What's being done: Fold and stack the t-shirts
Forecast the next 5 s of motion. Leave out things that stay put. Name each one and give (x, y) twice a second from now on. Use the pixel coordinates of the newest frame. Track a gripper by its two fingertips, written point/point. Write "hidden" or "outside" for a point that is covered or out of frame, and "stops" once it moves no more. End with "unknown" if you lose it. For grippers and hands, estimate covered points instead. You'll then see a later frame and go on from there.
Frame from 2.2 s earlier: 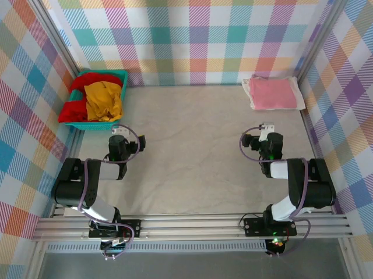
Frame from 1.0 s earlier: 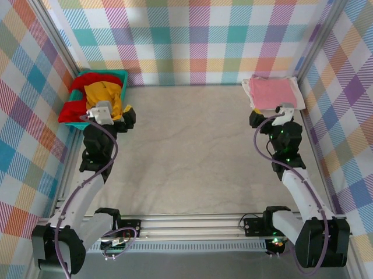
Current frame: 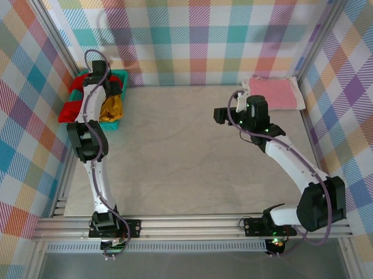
yellow printed t-shirt: (104, 102) (104, 102) (104, 102) (104, 102) (104, 102) (104, 101) (111, 93) (146, 81) (179, 118) (184, 121) (190, 125)
robot's left gripper: (97, 96)/(114, 91) (102, 96)/(102, 96) (94, 61)/(95, 60) (89, 85)/(101, 79) (92, 98)/(107, 91) (101, 100)/(101, 100) (93, 70)/(93, 70) (131, 44)/(132, 44) (182, 104)/(191, 102) (175, 138)/(185, 136) (194, 154)/(203, 154)
robot's right gripper: (216, 110)/(234, 108) (220, 115)/(238, 113) (220, 114)/(239, 112) (218, 112)/(236, 110) (215, 114)/(232, 111) (216, 113)/(233, 110) (216, 114)/(234, 111) (223, 107)/(242, 107) (228, 107)/(248, 109) (214, 136)/(230, 137) (222, 146)/(235, 150)

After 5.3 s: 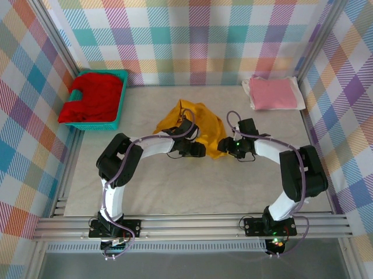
yellow printed t-shirt: (193, 127) (193, 127) (193, 127) (191, 128) (188, 127) (186, 126) (185, 124) (193, 127) (195, 139) (242, 121) (212, 134)
robot's left gripper: (194, 153)/(202, 153) (185, 143)/(194, 143) (190, 143)/(191, 143) (192, 139)/(192, 139) (187, 128)/(188, 128) (186, 128)/(186, 128) (177, 120)/(177, 120) (152, 87)/(152, 87) (169, 87)/(169, 87) (211, 104)/(211, 104) (164, 86)/(164, 86)
robot's right gripper: (219, 149)/(227, 152) (221, 145)/(222, 145) (220, 146)/(228, 149) (216, 151)/(220, 153) (216, 142)/(220, 144) (205, 152)/(209, 155) (212, 135)/(212, 135) (238, 102)/(238, 102) (249, 102)/(249, 102) (289, 80)/(289, 80) (209, 40)/(211, 40)

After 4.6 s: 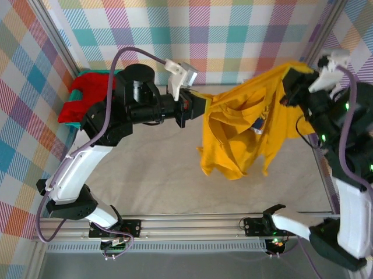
yellow printed t-shirt: (252, 117) (202, 138) (198, 145) (198, 145) (198, 145) (198, 145) (196, 144) (193, 143) stops
robot's left gripper: (209, 100)/(209, 100) (158, 107)/(160, 107) (152, 130)/(165, 130) (178, 156)/(191, 159) (187, 155)/(201, 161) (193, 155)/(198, 158) (188, 148)/(189, 148) (182, 153)/(189, 155) (185, 154)/(185, 154) (180, 149)/(180, 150) (180, 155)/(181, 155)
robot's right gripper: (289, 64)/(289, 64) (193, 53)/(201, 52) (214, 92)/(228, 92) (242, 143)/(254, 148) (240, 140)/(252, 146) (239, 140)/(250, 146) (240, 140)/(251, 146) (240, 142)/(250, 148) (239, 143)/(249, 150) (239, 147)/(248, 154) (238, 146)/(248, 153)

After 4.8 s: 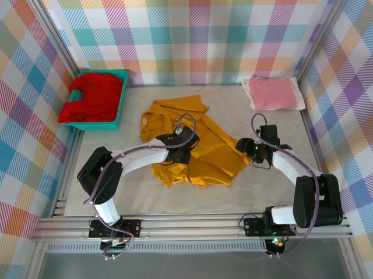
robot's left gripper: (177, 154)/(182, 156) (178, 155)/(183, 156) (183, 156)/(183, 156) (176, 150)/(176, 150) (175, 156)/(176, 156) (174, 155)/(180, 156) (177, 156)/(177, 156) (171, 153)/(178, 154) (176, 157)/(184, 159) (177, 156)/(179, 157) (175, 155)/(175, 155)

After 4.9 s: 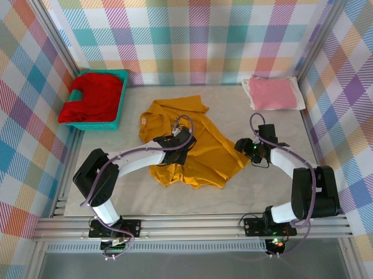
yellow printed t-shirt: (188, 143) (182, 144) (176, 146) (180, 141) (185, 136) stops
robot's left gripper: (175, 154)/(175, 154) (143, 148)/(143, 148) (105, 171)/(106, 171) (106, 172)/(107, 172) (116, 174)/(116, 174) (121, 173)/(121, 173) stops
robot's right gripper: (237, 147)/(246, 154) (237, 149)/(247, 156) (239, 148)/(242, 150) (247, 130)/(247, 130) (253, 92)/(255, 94) (247, 133)/(254, 139) (239, 154)/(244, 159) (239, 154)/(243, 158) (234, 146)/(238, 149) (237, 146)/(240, 148) (255, 147)/(259, 150)

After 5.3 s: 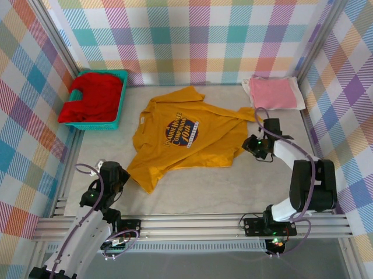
yellow printed t-shirt: (185, 134) (185, 134) (180, 133) (180, 133) (180, 133) (180, 133) (183, 134) (190, 144) (190, 148) stops
robot's left gripper: (122, 172)/(122, 172) (122, 172)/(123, 172) (122, 172)/(122, 172) (123, 173)/(123, 173) (123, 172)/(123, 172) (122, 172)/(122, 172) (120, 176)/(120, 175) (120, 182)/(120, 182) (120, 186)/(126, 177) (131, 132)/(138, 128) (157, 123)/(164, 121)
robot's right gripper: (244, 147)/(248, 150) (228, 154)/(229, 155) (208, 133)/(209, 133) (219, 133)/(225, 136) (211, 141)/(215, 144) (209, 143)/(210, 143) (234, 148)/(234, 148) (258, 176)/(258, 176) (253, 151)/(257, 154) (245, 129)/(251, 133) (261, 128)/(267, 134)

